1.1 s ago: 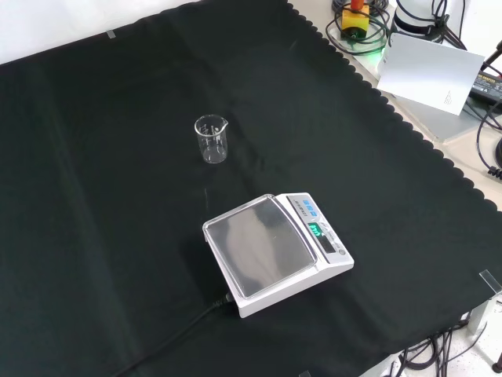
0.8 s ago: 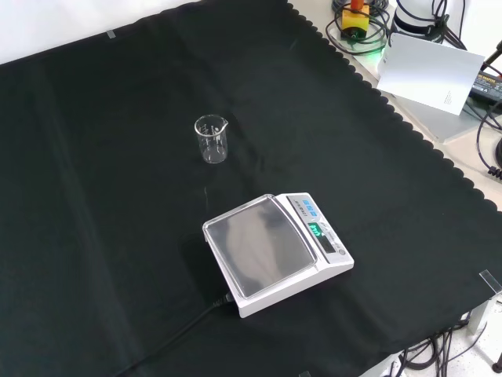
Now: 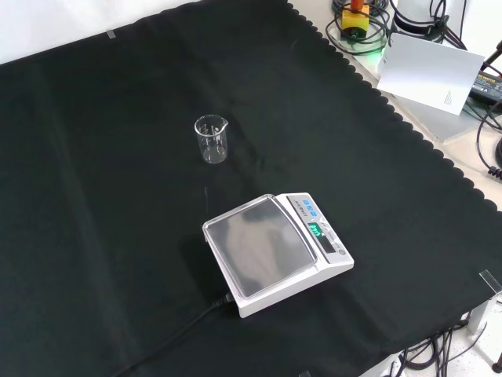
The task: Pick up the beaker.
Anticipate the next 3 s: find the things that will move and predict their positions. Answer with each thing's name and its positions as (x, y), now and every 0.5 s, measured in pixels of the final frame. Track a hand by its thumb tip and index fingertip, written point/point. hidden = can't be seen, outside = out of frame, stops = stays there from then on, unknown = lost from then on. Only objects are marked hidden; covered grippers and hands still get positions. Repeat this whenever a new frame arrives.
white five-fingered robot hand: outside (268, 39)/(185, 13) (255, 82)/(176, 63) (248, 114)/(174, 101) (241, 139)/(173, 130) (234, 145)/(169, 137) (228, 151)/(166, 143)

